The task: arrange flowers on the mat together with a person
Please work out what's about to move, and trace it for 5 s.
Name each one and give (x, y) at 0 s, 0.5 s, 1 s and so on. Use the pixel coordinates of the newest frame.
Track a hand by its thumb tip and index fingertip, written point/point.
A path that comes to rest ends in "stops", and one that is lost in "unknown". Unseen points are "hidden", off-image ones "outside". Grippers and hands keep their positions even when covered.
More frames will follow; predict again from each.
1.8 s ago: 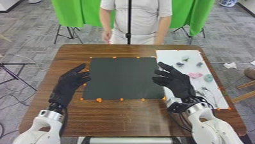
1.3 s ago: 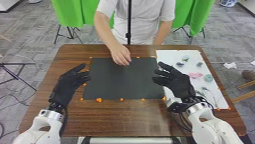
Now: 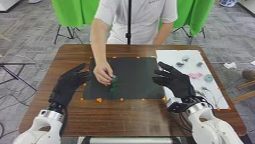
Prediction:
green leafy sprig: (114, 85) (106, 87) (102, 87) stops
branched stem with yellow-green buds: (208, 96) (208, 96) (208, 96) (208, 96) (208, 96) (208, 96) (208, 96) (209, 97) (192, 82) (152, 74) (127, 80)
left robot hand: (90, 78)/(85, 64) (90, 79)/(85, 65) (90, 79)/(85, 65) (90, 78)/(84, 64) (89, 78)/(83, 64) (89, 78)/(84, 64) (89, 79)/(84, 65) (89, 78)/(83, 64) (86, 77)/(79, 63) (82, 77)/(75, 63) (82, 77)/(75, 63)
right robot hand: (153, 78)/(159, 62) (152, 79)/(159, 63) (153, 78)/(159, 62) (173, 75)/(178, 58) (204, 85)/(204, 68) (215, 95)/(214, 82) (212, 98)/(215, 91) (211, 99)/(216, 96) (196, 86)/(200, 84) (156, 76)/(159, 74) (129, 80)/(131, 76)
human hand on the left: (112, 76)/(112, 80) (104, 75)/(103, 80) (103, 51)/(99, 56) outside outside outside outside outside outside outside outside

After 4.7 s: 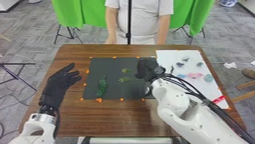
branched stem with yellow-green buds: (133, 76) (123, 83) (117, 87) (116, 88) stops
left robot hand: (81, 77)/(74, 64) (83, 77)/(76, 63) (85, 76)/(78, 63) (85, 76)/(79, 63) (85, 77)/(79, 63) (85, 77)/(79, 64) (85, 78)/(79, 64) (85, 78)/(79, 64) (85, 78)/(79, 64) (84, 78)/(78, 64) (86, 79)/(79, 65)
right robot hand: (135, 76)/(138, 73) (125, 83)/(126, 79) (119, 88)/(119, 83) (118, 92)/(117, 87) (119, 93)/(120, 88) (121, 94)/(123, 90) (121, 95)/(124, 90) (118, 95)/(121, 88) (132, 83)/(132, 77) (164, 75)/(159, 62) (157, 73)/(162, 59)
human hand on the left: outside outside outside outside outside outside outside outside outside (111, 43)/(107, 45) (107, 35)/(105, 40)

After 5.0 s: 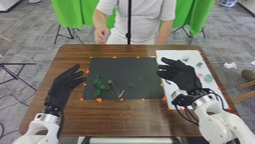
dark forked stem: (167, 75) (167, 75) (154, 82) (142, 86) stops
light blue flower: hidden hidden hidden hidden hidden hidden hidden (181, 76) (181, 76) (179, 75) (170, 70)
right robot hand: (157, 73)/(162, 59) (159, 76)/(163, 61) (156, 79)/(161, 64) (155, 79)/(160, 64) (154, 79)/(159, 64) (163, 79)/(164, 63) (174, 75)/(175, 64) (183, 73)/(184, 67) (181, 78)/(182, 72) (178, 77)/(179, 73) (169, 72)/(171, 67)
human hand on the left: (107, 35)/(105, 40) (161, 64)/(161, 68) (152, 70)/(151, 74) (140, 78)/(139, 82) (139, 76)/(136, 80) (119, 42)/(116, 46) outside outside outside outside outside

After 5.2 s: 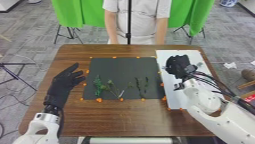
light blue flower: (167, 68) (104, 71) (85, 88) (86, 90) hidden hidden (93, 83) stops
pink flower: hidden (192, 75) (192, 75) (192, 75) (192, 75) (192, 75) (192, 75) hidden (192, 75) (192, 75) (168, 72)
left robot hand: (85, 78)/(78, 64) (85, 70)/(76, 55) (92, 58)/(84, 40) (94, 61)/(86, 44) (96, 54)/(88, 37) (88, 59)/(78, 42) (77, 69)/(67, 54) (77, 75)/(68, 60) (79, 75)/(70, 61) stops
right robot hand: (166, 70)/(167, 65) (106, 73)/(104, 67) (86, 89)/(81, 81) (88, 91)/(82, 84) (89, 81)/(83, 72) (88, 85)/(81, 76) (120, 68)/(121, 58) (157, 60)/(158, 46) (159, 74)/(165, 59) (158, 77)/(164, 62) (158, 77)/(163, 62)
human hand on the left: outside outside outside outside outside outside outside outside (106, 31)/(104, 36) (147, 53)/(149, 58) (143, 58)/(145, 62)

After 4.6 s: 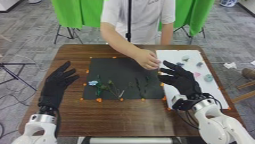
pink flower: (192, 75) (162, 71) (131, 67) (106, 67) (96, 71) stops
right robot hand: (158, 77)/(163, 62) (158, 77)/(164, 62) (158, 77)/(164, 62) (158, 78)/(164, 62) (157, 78)/(164, 62) (159, 78)/(165, 62) (168, 77)/(173, 62) (183, 77)/(188, 66) (198, 77)/(203, 70) (200, 79)/(205, 73) (201, 79)/(204, 73)
human hand on the left: (157, 58)/(161, 63) (140, 58)/(142, 62) (122, 57)/(123, 61) (105, 60)/(104, 65) (93, 61)/(91, 66) (91, 54)/(88, 58) outside outside outside outside outside

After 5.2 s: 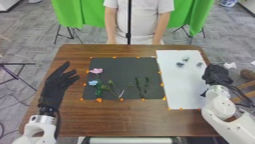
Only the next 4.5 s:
round mint-green flower: hidden hidden (109, 73) hidden hidden hidden (104, 81) stops
left robot hand: (79, 77)/(69, 62) (77, 78)/(66, 63) (74, 79)/(63, 65) (74, 79)/(63, 65) (75, 80)/(65, 65) (76, 80)/(66, 65) (76, 80)/(66, 65) (76, 81)/(65, 66) (75, 79)/(64, 64) (74, 79)/(63, 65)
right robot hand: (202, 78)/(206, 73) (160, 77)/(160, 70) (118, 75)/(115, 67) (108, 78)/(104, 70) (106, 82)/(102, 74) (104, 84)/(100, 76) (104, 78)/(101, 68) (106, 66)/(107, 54) (161, 48)/(159, 32) (167, 70)/(172, 52)

